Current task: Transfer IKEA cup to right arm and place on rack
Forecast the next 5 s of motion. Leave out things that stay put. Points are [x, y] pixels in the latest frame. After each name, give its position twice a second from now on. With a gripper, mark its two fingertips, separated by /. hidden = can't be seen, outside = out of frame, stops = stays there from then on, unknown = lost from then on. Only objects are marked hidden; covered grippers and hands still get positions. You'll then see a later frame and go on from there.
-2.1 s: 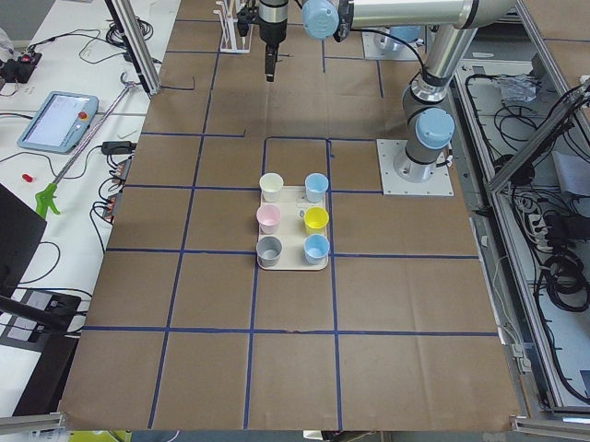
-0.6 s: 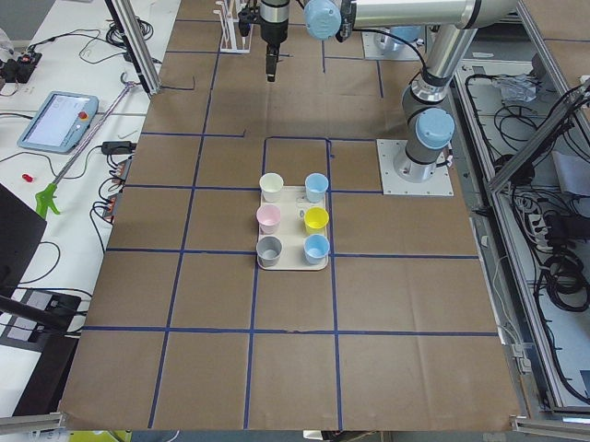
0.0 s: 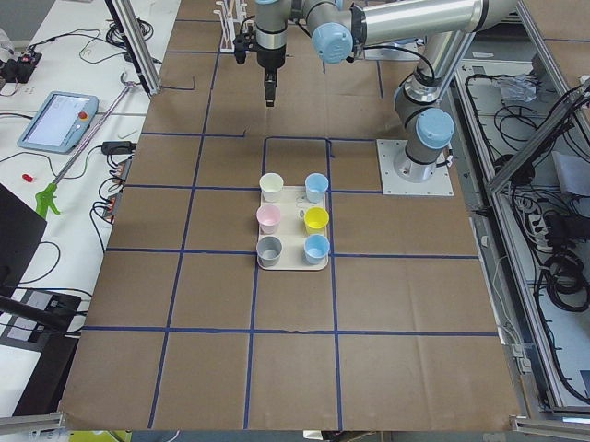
cream cup: [271, 187] [271, 187] [271, 187] [271, 187] [271, 187] [271, 189] [271, 189] [266, 177] [255, 151] [234, 93] [239, 60]
robot's left gripper: [270, 106]/[271, 86] [267, 137]/[268, 115] [256, 161]/[257, 139] [264, 178]/[265, 157] [272, 184]/[274, 164] [275, 189]/[276, 170] [274, 186]/[274, 177] [270, 174]/[270, 173] [256, 146]/[257, 146] [237, 81]/[237, 80] [242, 33]/[243, 32]

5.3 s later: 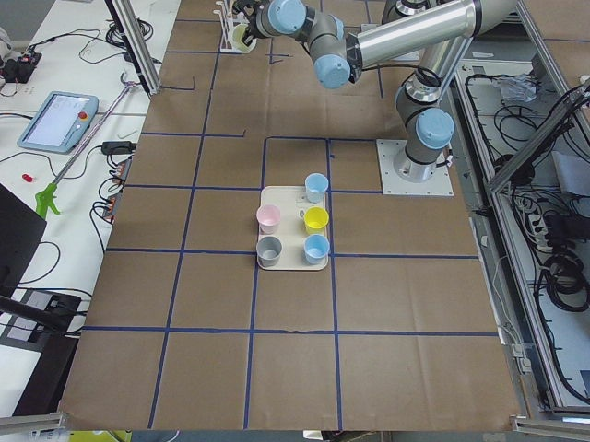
cream cup: [242, 37] [255, 33] [263, 31] [267, 31] stops
robot's left gripper: [250, 31]/[251, 30] [265, 31]/[266, 30] [278, 24]/[279, 23] [282, 24]/[282, 23] [283, 25]/[284, 25] [283, 26]/[284, 25] [283, 25]/[283, 25] [283, 25]/[283, 25] [282, 25]/[283, 24] [273, 34]/[289, 18] [261, 48]/[277, 26]
robot's right gripper: outside/[262, 2] outside/[272, 9] outside/[275, 13] [268, 3]/[281, 23] [271, 10]/[285, 30] [267, 17]/[282, 35] [262, 20]/[277, 39] [263, 24]/[275, 39] [263, 26]/[274, 39] [263, 25]/[274, 39] [251, 13]/[261, 27]

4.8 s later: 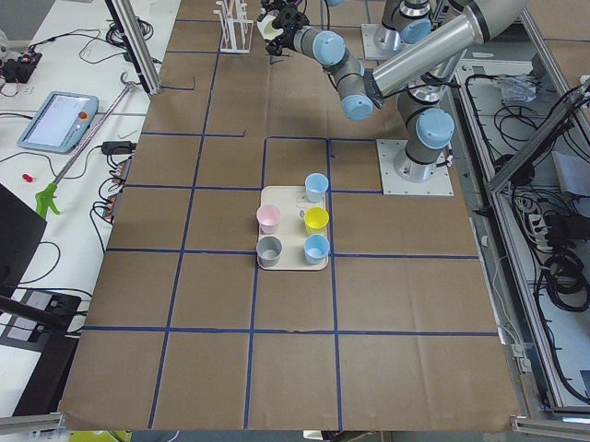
cream cup: [270, 28] hidden hidden hidden hidden [215, 2] [216, 11] [217, 19] stops
robot's left gripper: [268, 41]/[285, 21] [254, 62]/[266, 38] [242, 85]/[245, 59] [249, 84]/[248, 64] [276, 70]/[275, 51] [299, 81]/[300, 61] [321, 131]/[322, 109] [324, 161]/[325, 139] [320, 181]/[321, 160] [322, 187]/[322, 166] [322, 188]/[322, 173]
robot's right gripper: [260, 23]/[271, 37] outside/[250, 12] outside outside outside outside [209, 3]/outside [210, 7]/outside [210, 3]/outside outside outside

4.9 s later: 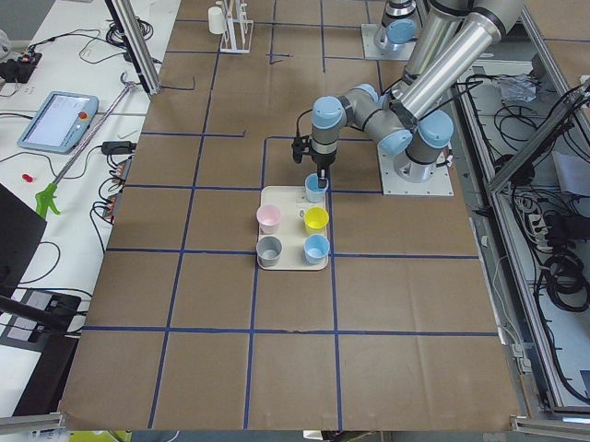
light blue cup: [316, 188] [313, 190] [301, 180] [273, 147] [227, 91] [231, 64] [243, 43] [254, 25] [257, 23] stops
robot's left gripper: [322, 189]/[322, 170] [320, 182]/[320, 182] [306, 175]/[306, 174] [275, 138]/[275, 137] [232, 83]/[232, 82] [226, 32]/[226, 31] [251, 22]/[251, 21] [267, 22]/[267, 22] [268, 20]/[269, 20] stops
robot's right gripper: outside outside outside outside/[269, 4] outside/[271, 5] outside/[270, 6] outside/[270, 7] outside/[270, 7] outside/[273, 13] outside/[276, 19] outside/[276, 22]

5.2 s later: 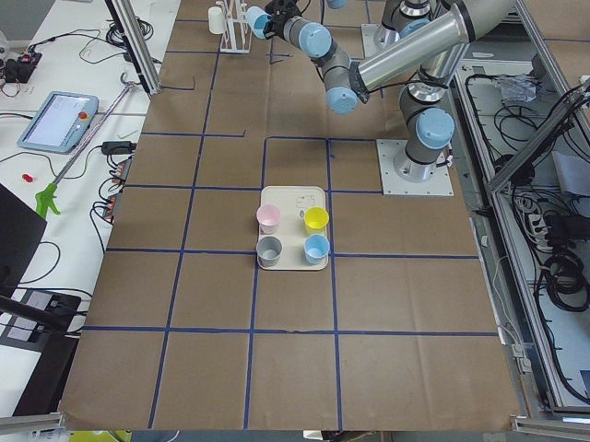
robot's left gripper: [270, 19]/[271, 18] [271, 19]/[271, 18] [271, 19]/[271, 18] [271, 19]/[271, 18] [270, 19]/[271, 18] [268, 20]/[272, 16] [261, 27]/[280, 9] [246, 48]/[262, 27] [232, 81]/[239, 56] [245, 87]/[246, 66] [270, 78]/[269, 59]
robot's right gripper: outside/[273, 23] [254, 4]/[265, 27] [247, 7]/[258, 29] [245, 9]/[256, 31] [245, 14]/[254, 31] [246, 15]/[254, 30] [246, 15]/[254, 30] [238, 7]/[245, 22] outside outside outside

